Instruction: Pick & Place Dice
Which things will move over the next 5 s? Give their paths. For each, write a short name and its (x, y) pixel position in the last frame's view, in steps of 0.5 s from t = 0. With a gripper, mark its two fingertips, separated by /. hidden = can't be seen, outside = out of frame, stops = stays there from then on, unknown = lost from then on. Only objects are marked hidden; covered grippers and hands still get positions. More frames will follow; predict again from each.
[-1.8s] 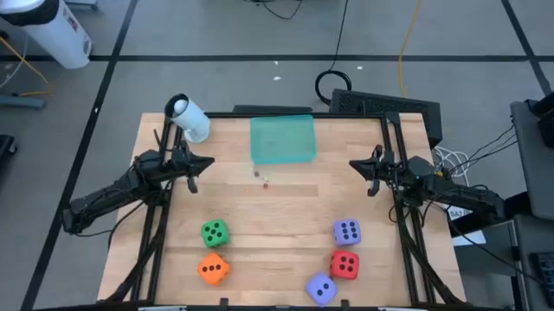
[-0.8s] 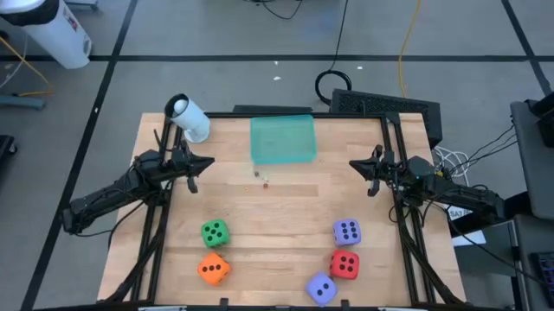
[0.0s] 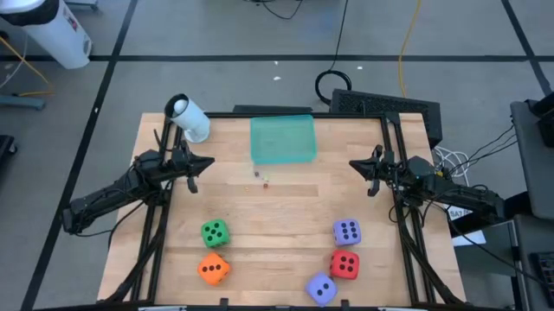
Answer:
robot's left gripper: (215, 159)/(215, 161) (215, 159)/(215, 161) (214, 159)/(215, 160) (212, 156)/(212, 158) (216, 166)/(216, 167) (216, 165)/(216, 167) (211, 160)/(211, 161) (207, 134)/(207, 134) (237, 147)/(237, 147) (238, 151)/(238, 151) (239, 158)/(239, 159)
robot's right gripper: (347, 166)/(347, 166) (347, 166)/(347, 166) (347, 166)/(347, 166) (347, 165)/(347, 165) (347, 165)/(347, 165) (351, 156)/(351, 156) (348, 162)/(348, 162) (350, 161)/(350, 161) (343, 161)/(343, 161) (337, 164)/(338, 162) (341, 183)/(344, 169)

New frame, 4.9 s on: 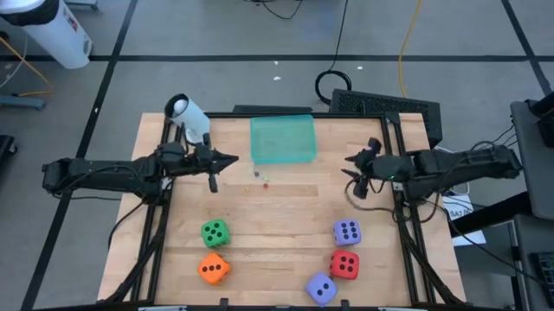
large purple die: (347, 232) (347, 232) (347, 232) (347, 232) (347, 232) (347, 231) (345, 226) (330, 191) (304, 149) (278, 132) (279, 139)
robot's left gripper: (239, 158)/(239, 158) (239, 160)/(239, 160) (239, 159)/(239, 161) (239, 159)/(239, 159) (239, 160)/(239, 160) (238, 159)/(239, 161) (239, 158)/(239, 160) (239, 158)/(239, 159) (239, 152)/(239, 152) (236, 141)/(236, 142) (237, 144)/(237, 145)
robot's right gripper: (342, 171)/(345, 161) (341, 214)/(340, 190) (346, 229)/(345, 204) (350, 240)/(346, 215) (350, 244)/(345, 220) (352, 244)/(348, 221) (348, 240)/(345, 217) (327, 205)/(330, 182) (300, 152)/(303, 131) (277, 144)/(278, 125) (279, 150)/(280, 131)

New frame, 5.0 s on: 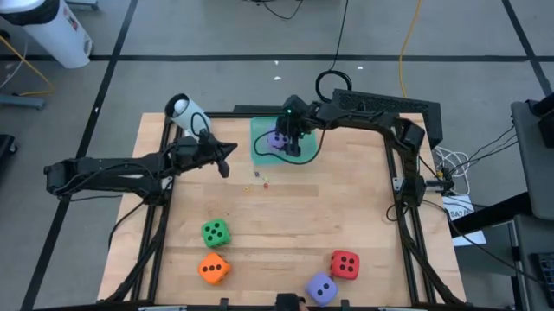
large purple die: (279, 139) (281, 155) (277, 155) (271, 146) (271, 149) (272, 150) (272, 151) (267, 150) (267, 153) (266, 155) (266, 157)
teal tray: (283, 139) (285, 148) (286, 155) (286, 155) (286, 155) (286, 155) (286, 155) (286, 155) (281, 156) (276, 157) (271, 157)
robot's left gripper: (237, 144)/(237, 145) (237, 142)/(238, 143) (240, 147)/(240, 147) (255, 149)/(256, 149) (267, 144)/(267, 145) (263, 144)/(263, 144) (262, 138)/(262, 138) (266, 145)/(266, 145) (266, 146)/(266, 146) (261, 145)/(261, 145) (236, 154)/(236, 154)
robot's right gripper: (279, 150)/(280, 131) (283, 167)/(283, 148) (276, 162)/(276, 143) (269, 155)/(270, 137) (270, 160)/(269, 141) (268, 159)/(266, 140) (269, 160)/(267, 140) (261, 158)/(258, 138) (261, 160)/(259, 139) (265, 153)/(266, 133) (270, 151)/(273, 137)

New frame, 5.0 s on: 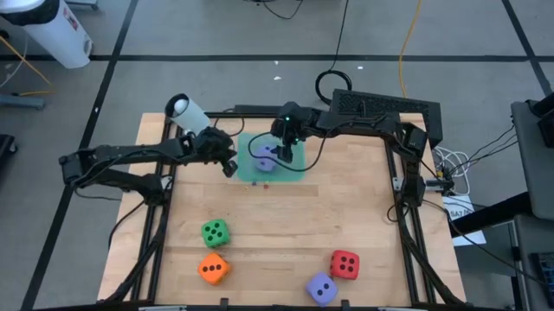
large purple die: (266, 157) (261, 160) (259, 161) (257, 162) (257, 162) (257, 162) (261, 167) stops
robot's left gripper: (236, 154)/(236, 154) (233, 157)/(233, 157) (238, 158)/(238, 158) (244, 159)/(244, 159) (245, 158)/(245, 158) (244, 158)/(245, 158) (244, 158)/(245, 159) (245, 162)/(246, 162) (247, 161)/(247, 162) (246, 158)/(246, 159) (244, 156)/(244, 156)
robot's right gripper: (270, 151)/(273, 137) (278, 154)/(278, 153) (275, 159)/(275, 159) (270, 163)/(270, 163) (268, 165)/(268, 165) (267, 165)/(267, 165) (275, 169)/(275, 169) stops

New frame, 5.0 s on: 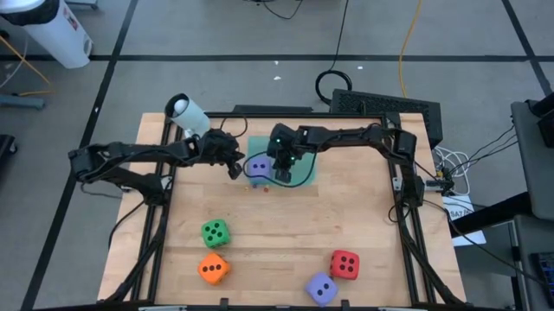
large red die: (345, 264) (345, 264) (345, 264) (345, 264) (345, 264) (345, 264) (344, 263) (344, 261) (342, 243) (340, 221) (340, 222)
robot's left gripper: (244, 156)/(244, 156) (239, 149)/(239, 149) (230, 152)/(230, 152) stops
robot's right gripper: (272, 167)/(272, 167) (279, 160)/(279, 160) (314, 168)/(314, 168) (334, 191)/(334, 191) (346, 233)/(348, 221) (344, 269)/(348, 247) (347, 274)/(352, 252) (352, 255)/(357, 234) (347, 226)/(351, 208) (340, 223)/(344, 205) (340, 227)/(343, 209)

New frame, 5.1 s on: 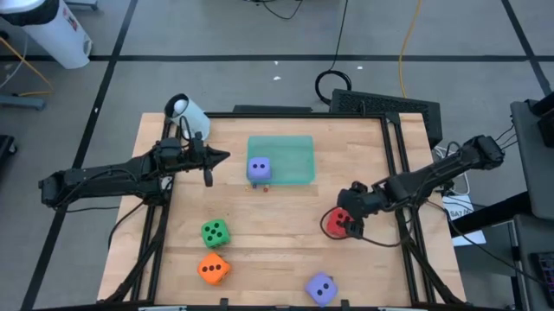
robot's right gripper: (339, 225)/(342, 206) (341, 229)/(346, 209) (337, 233)/(342, 213) (341, 227)/(348, 208) (340, 228)/(347, 211) (341, 231)/(348, 214) (338, 232)/(344, 215) (335, 231)/(341, 211) (340, 230)/(340, 207) (341, 230)/(333, 207) (337, 228)/(328, 206)

